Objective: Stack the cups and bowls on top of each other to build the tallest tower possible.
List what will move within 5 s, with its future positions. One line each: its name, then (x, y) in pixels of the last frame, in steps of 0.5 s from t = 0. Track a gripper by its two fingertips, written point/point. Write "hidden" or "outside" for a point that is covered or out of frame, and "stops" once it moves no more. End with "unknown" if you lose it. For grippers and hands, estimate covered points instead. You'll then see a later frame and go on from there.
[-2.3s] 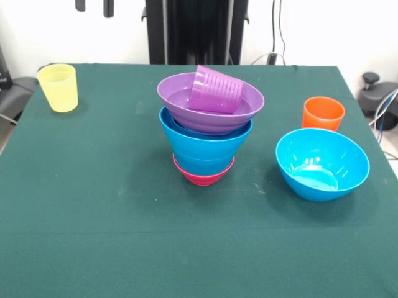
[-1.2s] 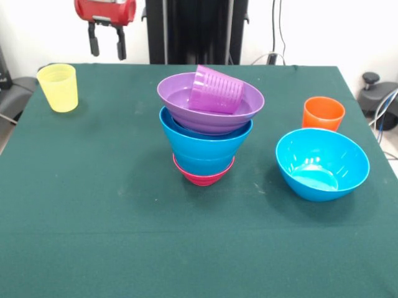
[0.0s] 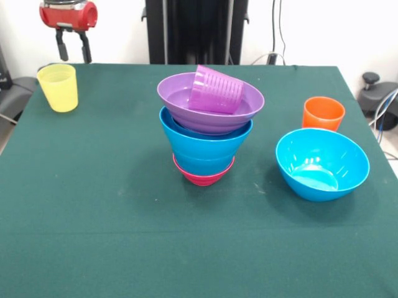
yellow cup: (59, 88) (59, 88) (59, 87) (66, 80) (68, 77) (60, 77) (43, 78) (36, 72) (40, 45) (52, 17) (84, 12)
red two-finger gripper: (65, 60)/(88, 63) (51, 58)/(74, 61) (59, 67)/(82, 68) (72, 81)/(96, 83) (72, 84)/(97, 86) (59, 80)/(83, 82) (49, 75)/(63, 77) (46, 67)/(55, 69) (48, 38)/(57, 40) (60, 9)/(70, 11) (95, 3)/(105, 5)

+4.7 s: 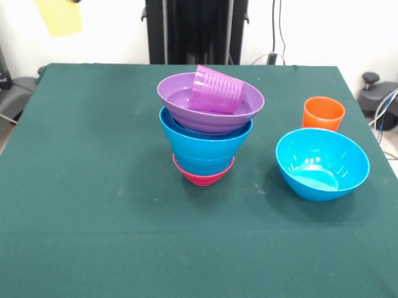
yellow cup: (58, 9) (101, 13) (127, 15) (135, 2) (167, 0) (193, 1) (181, 0) (173, 0) (174, 3) (169, 31) (168, 46)
red two-finger gripper: (67, 0)/(77, 2) (113, 5)/(123, 7) (141, 7)/(150, 10) outside outside outside outside outside outside (184, 27)/(198, 29) (183, 37)/(196, 40)

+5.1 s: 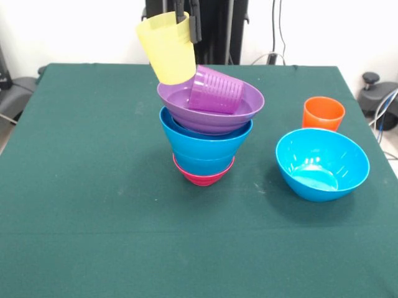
yellow cup: (169, 48) (164, 47) (161, 48) (156, 48) (160, 52) (178, 60) (182, 60) (157, 47) (143, 40) (147, 50) (150, 65)
red two-finger gripper: (182, 40)/(196, 42) (178, 39)/(192, 42) (174, 40)/(188, 43) (170, 41)/(183, 43) (173, 45)/(186, 47) (193, 55)/(206, 57) (197, 55)/(210, 58) (171, 41)/(185, 44) (156, 33)/(169, 36) (160, 43)/(172, 46) (162, 60)/(174, 63)

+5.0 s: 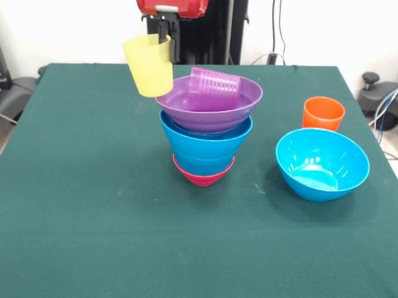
yellow cup: (150, 65) (152, 68) (149, 59) (153, 45) (164, 43) (170, 45) (173, 46) (172, 46) (168, 45) (171, 46) (177, 54)
red two-finger gripper: (162, 60)/(174, 63) (165, 63)/(177, 66) (161, 53)/(173, 56) (166, 38)/(179, 41) (177, 36)/(190, 39) (184, 39)/(196, 41) (187, 39)/(200, 42) (186, 39)/(199, 42) (182, 39)/(194, 42) (184, 41)/(197, 43) (191, 50)/(203, 53)

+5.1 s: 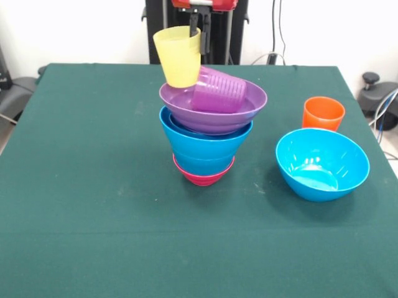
yellow cup: (178, 56) (173, 60) (172, 64) (173, 63) (174, 62) (168, 64) (147, 106) (138, 107) (128, 111) (130, 123) (133, 133)
red two-finger gripper: (192, 52)/(204, 55) (187, 57)/(199, 60) (186, 61)/(198, 64) (182, 61)/(201, 64) (175, 57)/(207, 61) (170, 43)/(203, 47) (172, 22)/(206, 28) (178, 9)/(215, 15) outside (192, 37)/(229, 42) (210, 72)/(245, 77)

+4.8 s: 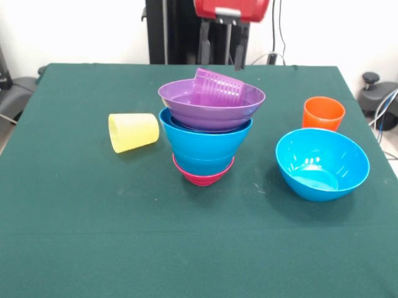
yellow cup: (132, 132) (134, 134) (131, 126) (129, 118) (129, 120) (130, 125) stops
red two-finger gripper: (203, 65)/(239, 70) (218, 80)/(252, 85) outside outside (295, 6)/(337, 9) (280, 31)/(321, 37) (266, 64)/(306, 70) (256, 93)/(292, 101) (268, 101)/(304, 109) (294, 76)/(333, 83) (288, 78)/(329, 86)

